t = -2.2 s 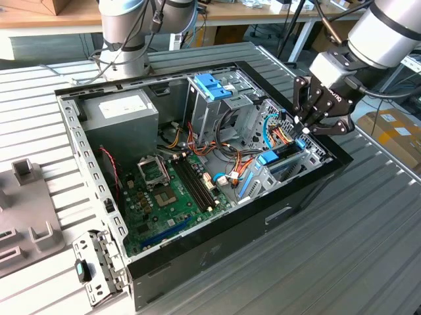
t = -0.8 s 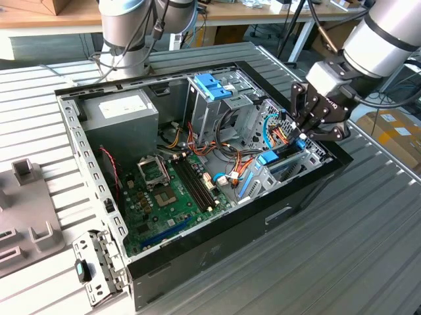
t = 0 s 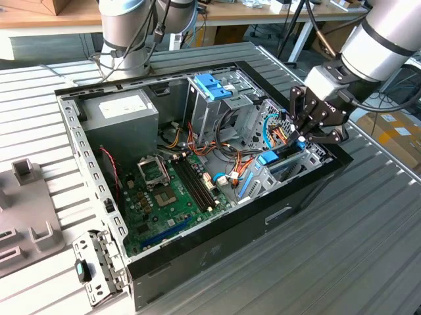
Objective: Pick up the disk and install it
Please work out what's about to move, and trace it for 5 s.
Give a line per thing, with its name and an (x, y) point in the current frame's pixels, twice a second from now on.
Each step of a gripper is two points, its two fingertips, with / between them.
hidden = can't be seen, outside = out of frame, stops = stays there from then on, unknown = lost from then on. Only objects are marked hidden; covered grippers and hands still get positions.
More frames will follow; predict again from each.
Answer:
gripper: (293, 143)/(294, 143) (294, 143)/(294, 143) (296, 140)/(296, 140) (298, 137)/(299, 137) (301, 134)/(301, 134) (302, 132)/(303, 132) (305, 130)/(305, 130) (307, 128)/(307, 129) (310, 126)/(310, 126) stops

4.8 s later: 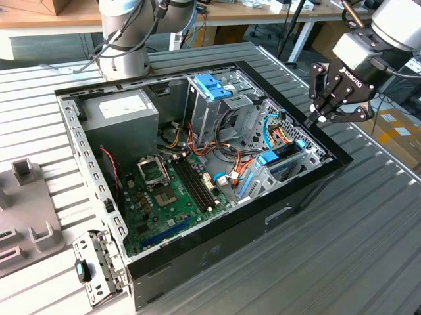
gripper: (312, 124)/(312, 124) (312, 124)/(312, 124) (312, 124)/(312, 124) (309, 120)/(316, 128) (308, 118)/(317, 129) (307, 118)/(316, 128) (306, 117)/(315, 127) (305, 116)/(314, 127) (304, 115)/(313, 126) stops

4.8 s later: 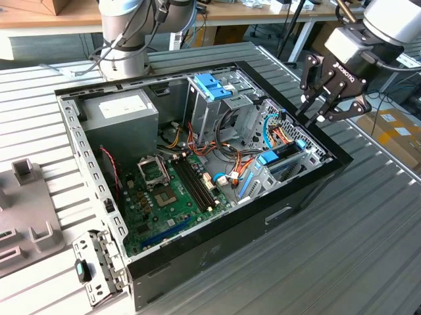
gripper: (302, 113)/(311, 124) (301, 112)/(310, 123) (298, 110)/(307, 121) (295, 110)/(304, 120) (292, 109)/(301, 119) (290, 109)/(299, 120) (289, 110)/(297, 121) (288, 111)/(297, 121) (287, 112)/(296, 122) (284, 109)/(292, 119) (282, 109)/(291, 119)

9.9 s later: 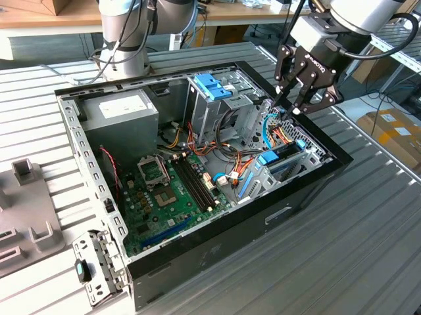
gripper: (279, 106)/(289, 118) (278, 106)/(288, 118) (278, 108)/(288, 119) (283, 114)/(295, 125) (287, 118)/(299, 128) (286, 120)/(298, 130) (285, 122)/(297, 132) (286, 123)/(298, 132) (288, 124)/(295, 131) (290, 127)/(293, 129) (289, 128)/(292, 130)

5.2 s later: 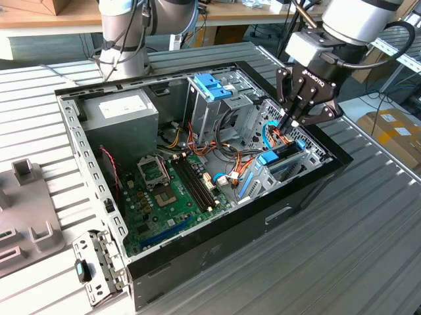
gripper: (285, 129)/(288, 132) (287, 133)/(289, 135) (286, 136)/(289, 138) (286, 137)/(288, 140) (287, 139)/(289, 142) (286, 141)/(288, 143) (286, 141)/(289, 144) (286, 143)/(288, 145) stops

